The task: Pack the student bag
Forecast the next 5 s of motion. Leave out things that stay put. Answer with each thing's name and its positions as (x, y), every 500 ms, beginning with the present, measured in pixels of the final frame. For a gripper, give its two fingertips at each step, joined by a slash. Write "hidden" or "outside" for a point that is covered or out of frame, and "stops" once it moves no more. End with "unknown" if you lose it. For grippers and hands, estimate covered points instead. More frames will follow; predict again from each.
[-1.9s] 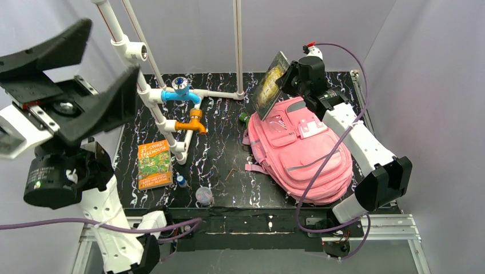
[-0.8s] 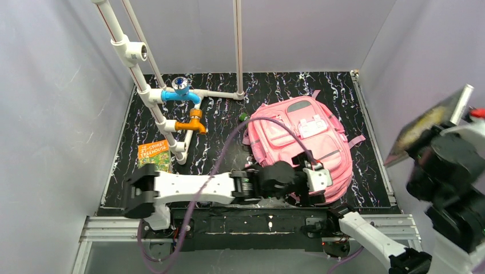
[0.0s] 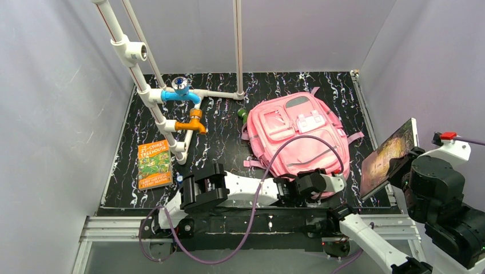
pink backpack: (298, 144) (296, 138) (293, 141) (291, 142) (290, 144) (290, 144) (290, 145) (286, 141) (281, 137) stops
dark book with yellow cover art: (389, 159) (357, 170) (322, 168) (302, 159) hidden hidden hidden hidden hidden hidden hidden
robot's left gripper: (312, 170)/(313, 173) (307, 139)/(307, 139) (302, 133)/(303, 133) (302, 134)/(302, 134) (300, 134)/(300, 134) (300, 135)/(300, 135) (300, 137)/(300, 137) (299, 135)/(299, 136) (295, 132)/(296, 132) (294, 135)/(298, 138) (275, 139)/(291, 159)
robot's right gripper: (392, 158)/(397, 160) (362, 167)/(366, 169) (328, 170)/(329, 172) (306, 153)/(308, 155) (313, 134)/(313, 137) (313, 144)/(326, 160) (310, 157)/(314, 162) (305, 151)/(307, 153) (298, 121)/(303, 129) (321, 143)/(339, 157) (323, 111)/(347, 118)

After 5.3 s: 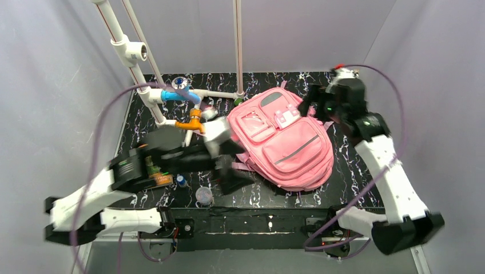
orange Treehouse paperback: (155, 164) (155, 164) (155, 164) (155, 164) (155, 164) (156, 164) (159, 162) (159, 161) (161, 158) (161, 154) (161, 154)
robot's left gripper: (247, 150)/(258, 176) (175, 141)/(199, 155) (137, 146)/(166, 146) (123, 160)/(146, 147) (126, 164)/(140, 148) (140, 161)/(154, 148) (149, 152)/(159, 140) (145, 161)/(154, 146) (149, 155)/(156, 142) (152, 150)/(158, 137) (149, 144)/(159, 131)
robot's right gripper: (298, 107)/(320, 110) (249, 112)/(267, 112) (243, 111)/(260, 111) (225, 109)/(242, 109) (199, 115)/(214, 117) (173, 133)/(187, 134) (169, 138)/(180, 139) (171, 143)/(181, 144) (169, 136)/(174, 137) (165, 138)/(170, 140) (167, 135)/(171, 138)

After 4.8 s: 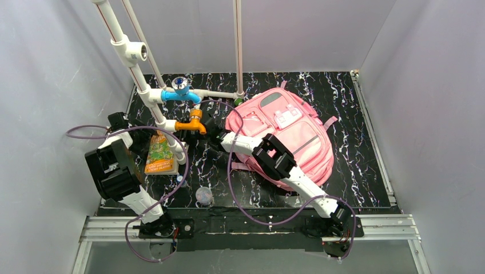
orange Treehouse paperback: (161, 154) (161, 153) (161, 153) (162, 151) (165, 140) (172, 114) (184, 85) (219, 69) (290, 97) (305, 145) (299, 138)
robot's left gripper: (151, 150)/(159, 137) (151, 144)/(162, 131) (155, 144)/(164, 131) (146, 140)/(158, 126) (91, 79)/(108, 60) (77, 35)/(110, 32) (163, 64)/(183, 107) (215, 80)/(219, 116) (274, 92)/(291, 109) (277, 123)/(288, 132) (272, 129)/(282, 135)
robot's right gripper: (167, 139)/(170, 140) (166, 132)/(171, 138) (162, 137)/(169, 145) (168, 140)/(168, 140) (168, 129)/(168, 129) (172, 107)/(173, 107) (186, 64)/(186, 65) (241, 56)/(241, 56) (306, 100)/(306, 100) (309, 136)/(309, 135) (307, 128)/(307, 128)

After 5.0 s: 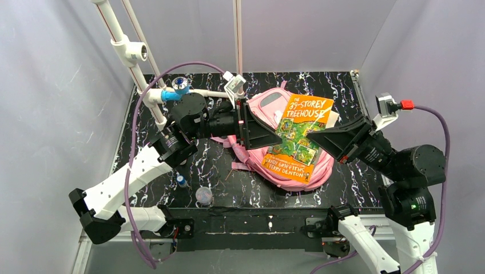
orange Treehouse paperback: (299, 139) (294, 133) (283, 130) (284, 134) (292, 132) (345, 153) (381, 163) (386, 161) (366, 165) (337, 177) (317, 192)
robot's left gripper: (276, 131)/(283, 138) (280, 131)/(282, 136) (275, 134)/(275, 134) (275, 138)/(275, 138) (276, 141)/(277, 144) (278, 149)/(298, 168) (298, 177)/(303, 187) (302, 168)/(310, 182) (302, 168)/(302, 168) (296, 158)/(296, 158) (297, 160)/(297, 160)
robot's right gripper: (308, 130)/(308, 130) (306, 126)/(306, 126) (299, 124)/(301, 121) (288, 140)/(290, 139) (293, 143)/(293, 142) (365, 149)/(371, 152) (386, 160)/(393, 164) (378, 160)/(385, 164) (363, 164)/(370, 167) (333, 172)/(338, 174) (322, 184)/(327, 186)

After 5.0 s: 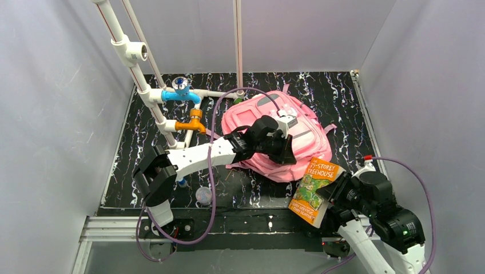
pink backpack: (277, 136) (276, 139) (276, 140) (276, 140) (276, 140) (276, 140) (276, 143) (276, 145) stops
orange Treehouse paperback: (317, 191) (319, 194) (320, 195) (320, 195) (320, 195) (318, 194) (301, 172) (303, 150) hidden hidden hidden
robot's left gripper: (296, 162)/(296, 162) (296, 163)/(300, 166) (300, 173)/(308, 181) (300, 175)/(303, 179) (301, 174)/(303, 175) (300, 167)/(300, 167) (299, 144)/(299, 144) (296, 146)/(296, 146) (295, 143)/(295, 143) (297, 146)/(297, 146) (296, 150)/(296, 150)
robot's right gripper: (318, 189)/(322, 192) (319, 192)/(324, 195) (319, 192)/(324, 195) (320, 192)/(324, 195) (320, 192)/(324, 195) (317, 190)/(321, 193) (298, 165)/(299, 169) (296, 143)/(297, 146) (284, 131)/(287, 142) (286, 150)/(297, 160) (281, 127)/(289, 135)

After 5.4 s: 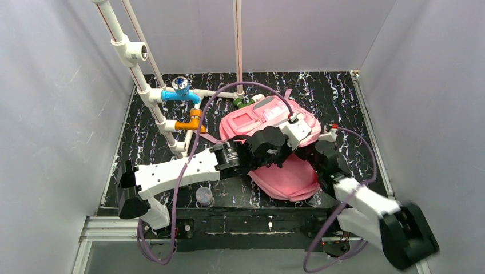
robot's left gripper: (292, 148)/(292, 148) (293, 150)/(293, 150) (277, 157)/(293, 173) (240, 174)/(257, 187) (229, 170)/(240, 172) (235, 170)/(238, 171) (234, 171)/(238, 173) (231, 173)/(237, 176) (229, 177)/(235, 181) (233, 171)/(238, 174) (246, 186)/(246, 186)
robot's right gripper: (283, 132)/(294, 142) (320, 151)/(339, 163) (303, 153)/(323, 159) (289, 168)/(308, 170) (289, 161)/(309, 164) (290, 159)/(310, 162) (289, 158)/(309, 161) (289, 159)/(309, 161) (288, 159)/(308, 161) (288, 159)/(308, 161) (289, 164)/(302, 167)

